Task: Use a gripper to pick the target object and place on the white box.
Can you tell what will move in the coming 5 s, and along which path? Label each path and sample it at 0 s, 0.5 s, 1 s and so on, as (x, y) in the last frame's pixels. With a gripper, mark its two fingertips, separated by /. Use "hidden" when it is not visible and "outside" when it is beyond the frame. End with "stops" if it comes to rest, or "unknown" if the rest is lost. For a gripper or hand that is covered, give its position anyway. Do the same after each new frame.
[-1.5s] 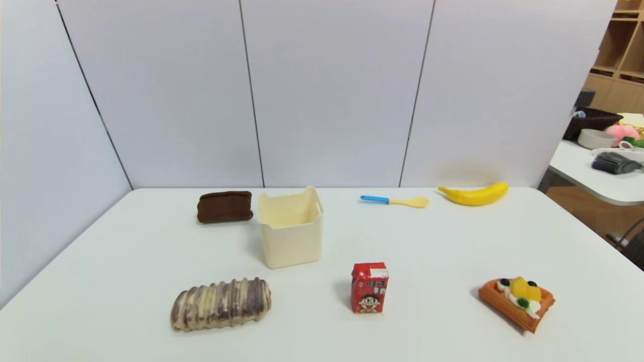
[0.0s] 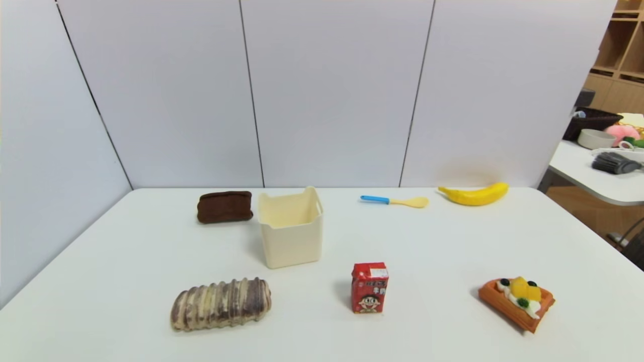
brown folded towel: (224, 207) (224, 207) (224, 207) (224, 207) (224, 207) (224, 207) (224, 211) (223, 214) (223, 214) (218, 203) (216, 178)
robot's left gripper: outside outside/(43, 354) (78, 212)/(131, 233) (171, 173)/(198, 197) (214, 175)/(229, 196) (223, 178)/(236, 199) (224, 187)/(236, 207) (224, 200)/(235, 219) (226, 203)/(232, 214) (224, 197)/(228, 203) (217, 169)/(220, 177)

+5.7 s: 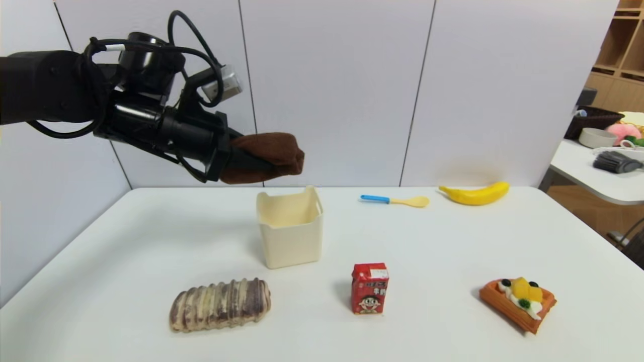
brown folded towel: (261, 158) (288, 156) (301, 164) (302, 185) (302, 194) (302, 197) (297, 206) (286, 217) stops
robot's left gripper: (265, 146)/(268, 157) (286, 148)/(291, 155) (302, 151)/(308, 156) (301, 177)/(307, 181) (302, 183)/(307, 187) (301, 183)/(308, 189) (298, 179)/(312, 190) (294, 163)/(312, 176) (246, 136)/(269, 152) (114, 195)/(154, 218) (10, 263)/(70, 296)

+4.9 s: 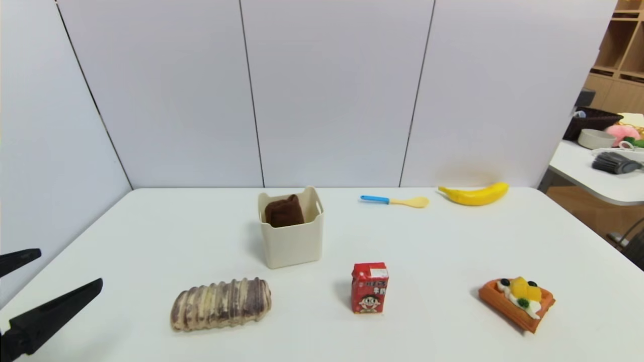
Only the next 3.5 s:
robot's left gripper: (27, 246)/(85, 274) outside/(47, 349) outside outside stops

